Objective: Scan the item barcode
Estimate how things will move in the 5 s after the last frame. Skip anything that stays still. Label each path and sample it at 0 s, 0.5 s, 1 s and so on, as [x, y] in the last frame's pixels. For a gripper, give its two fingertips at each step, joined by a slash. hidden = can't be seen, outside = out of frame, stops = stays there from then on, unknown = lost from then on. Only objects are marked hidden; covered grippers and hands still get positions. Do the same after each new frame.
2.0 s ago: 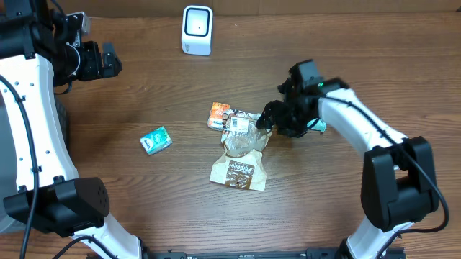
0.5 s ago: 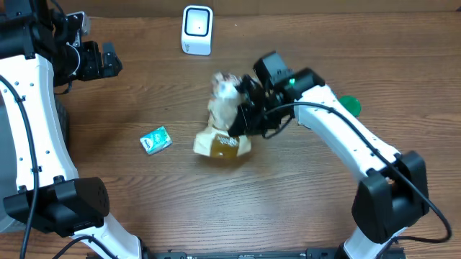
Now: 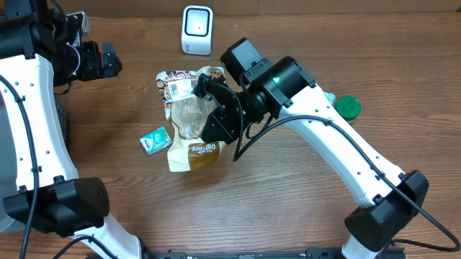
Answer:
beige and brown snack pouch: [192, 119] [196, 81] [232, 19] [235, 69] [232, 67] [232, 67] [233, 67] [238, 67] [246, 64] [249, 59] hidden
orange tissue pack: hidden [218, 117] [218, 117] [218, 117] [218, 117] [218, 117] [218, 117] [218, 121] [217, 127] stops
right gripper: [202, 134]/[205, 138] [205, 99]/[209, 104] [229, 17]/[233, 19] [243, 47]/[254, 48] [242, 62]/[250, 74] [236, 65]/[244, 77] [234, 71]/[241, 79] [240, 74]/[243, 79] [248, 72]/[251, 77] [250, 59]/[253, 63] [243, 4]/[249, 5]

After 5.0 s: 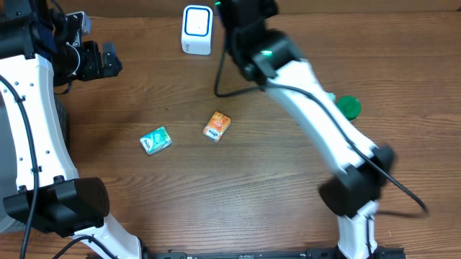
beige and brown snack pouch: hidden [227, 3] [216, 12] [218, 11] [222, 9] [243, 55] [310, 109] [303, 126] [297, 132] stops
right gripper: [243, 4]/[249, 5] [226, 9]/[230, 11] [218, 19]/[223, 21] [220, 17]/[224, 19] [220, 14]/[225, 16] [240, 70]/[243, 75] [299, 110]/[303, 114] [310, 114]/[314, 119] [271, 99]/[293, 109] [230, 122]/[249, 136] [222, 125]/[232, 138]

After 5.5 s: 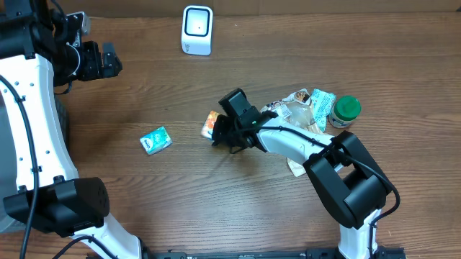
orange tissue pack: [213, 126] [210, 99] [215, 102] [230, 78] [213, 47] [196, 16] [192, 21] hidden [243, 78] [308, 113] [316, 114]
right gripper: [214, 128]/[214, 141] [214, 108]/[216, 111] [221, 111]/[223, 114] [234, 85]/[236, 89] [217, 53]/[220, 55] [200, 21]/[204, 22] [197, 25]/[201, 27] [205, 13]/[210, 14] [242, 81]/[246, 84] [303, 110]/[309, 114] [254, 94]/[266, 99]

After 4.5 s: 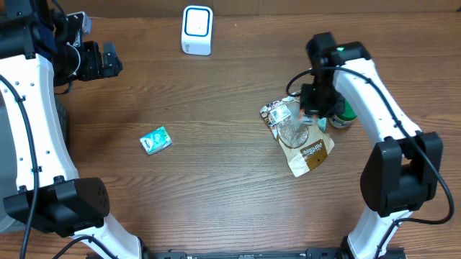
orange tissue pack: [308, 113] [316, 114] [319, 114] [319, 114] [319, 114] [319, 114] [319, 114] [319, 114] [319, 114] [319, 114] hidden
teal tissue pack: [156, 140] [156, 140] [156, 140] [156, 140] [156, 140] [169, 141] [186, 142] [203, 144] [210, 143] [219, 141] [217, 139]
right gripper: [303, 110]/[309, 114] [254, 94]/[266, 99] [219, 96]/[232, 104] [193, 111]/[203, 121] [168, 125]/[174, 139] [169, 129]/[178, 141] [177, 131]/[190, 139] [186, 132]/[202, 136] [183, 150]/[207, 153] [200, 143]/[219, 146] [224, 119]/[228, 133]

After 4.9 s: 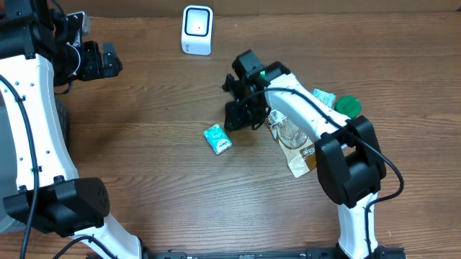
teal tissue pack: [218, 139] [216, 140] [203, 123] [218, 91] [214, 86] [207, 60] [202, 26] [197, 15] [198, 25] [199, 27] [203, 30]
right gripper: [225, 115]/[230, 129] [220, 137]/[221, 145] [208, 125]/[211, 129] [223, 94]/[226, 97] [220, 89]/[222, 93] [212, 64]/[215, 67] [205, 31]/[209, 33] [199, 20]/[203, 21] [202, 28]/[206, 30] [203, 28]/[207, 30] [207, 33]/[211, 35]

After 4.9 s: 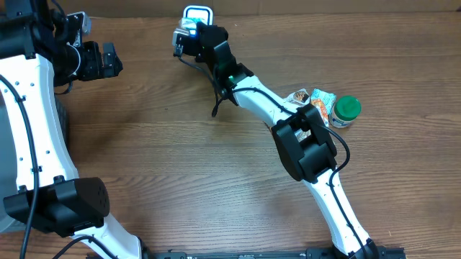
teal tissue pack: [193, 25] [242, 52] [271, 68] hidden [276, 158] stops
left gripper: [109, 44]/[119, 68] [109, 44]/[119, 68] [109, 44]/[119, 68] [109, 44]/[119, 68] [109, 44]/[119, 68] [109, 44]/[119, 68] [109, 44]/[119, 68] [109, 44]/[119, 68] [109, 44]/[119, 68] [127, 52]/[132, 82] [142, 95]/[138, 134]
right gripper: [197, 27]/[202, 29] [245, 57]/[249, 59] [284, 96]/[289, 100] [293, 117]/[300, 125] [291, 101]/[304, 123] [320, 107]/[352, 130] [346, 123]/[390, 125] [332, 140]/[371, 138] [323, 144]/[361, 141] stops

